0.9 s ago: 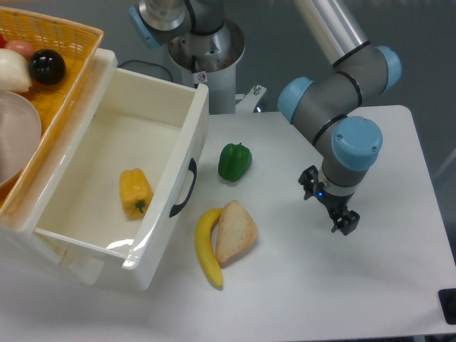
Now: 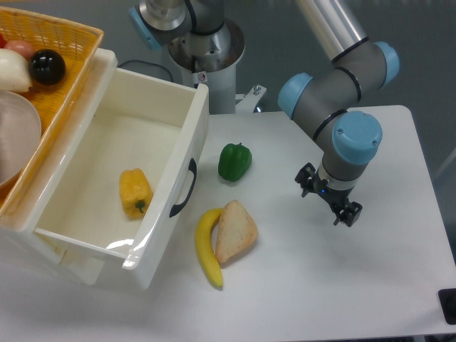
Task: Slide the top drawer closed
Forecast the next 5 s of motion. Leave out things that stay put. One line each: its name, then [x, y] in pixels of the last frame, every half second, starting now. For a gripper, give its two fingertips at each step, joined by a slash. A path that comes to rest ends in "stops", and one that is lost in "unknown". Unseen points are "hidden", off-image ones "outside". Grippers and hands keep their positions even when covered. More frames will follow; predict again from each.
white top drawer with black handle: [124, 174] [124, 174] [124, 174] [124, 174] [124, 174] [124, 174] [124, 174] [121, 174] [116, 173] [111, 172] [103, 169]
yellow bell pepper: [135, 192] [135, 192] [135, 192] [135, 192] [135, 192] [135, 192] [135, 192] [134, 192] [129, 192] [124, 191] [116, 188]
gripper: [337, 220]/[307, 194] [321, 225]/[287, 204] [274, 230]/[259, 221] [250, 222]/[241, 217] [225, 210]/[218, 206] [216, 207]/[209, 203] [206, 207]/[199, 203] [200, 203]/[194, 199] [195, 202]/[189, 198] [188, 200]/[181, 196] [178, 196]/[172, 191]

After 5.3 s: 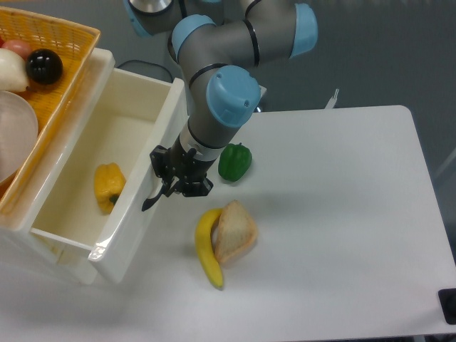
white top drawer with black handle: [97, 167] [88, 164] [79, 162] [71, 159] [62, 156] [54, 154] [45, 151] [36, 149] stops
yellow bell pepper: [110, 187] [102, 184] [93, 182] [84, 180] hidden hidden hidden hidden hidden hidden hidden
gripper: [170, 195]/[164, 190] [164, 191]/[158, 187] [152, 188]/[145, 184] [141, 186]/[135, 181] [135, 185]/[129, 180] [125, 183]/[119, 178] [115, 180]/[109, 175] [106, 178]/[100, 173] [114, 182]/[106, 175] [174, 198]/[154, 186] [274, 214]/[236, 193]

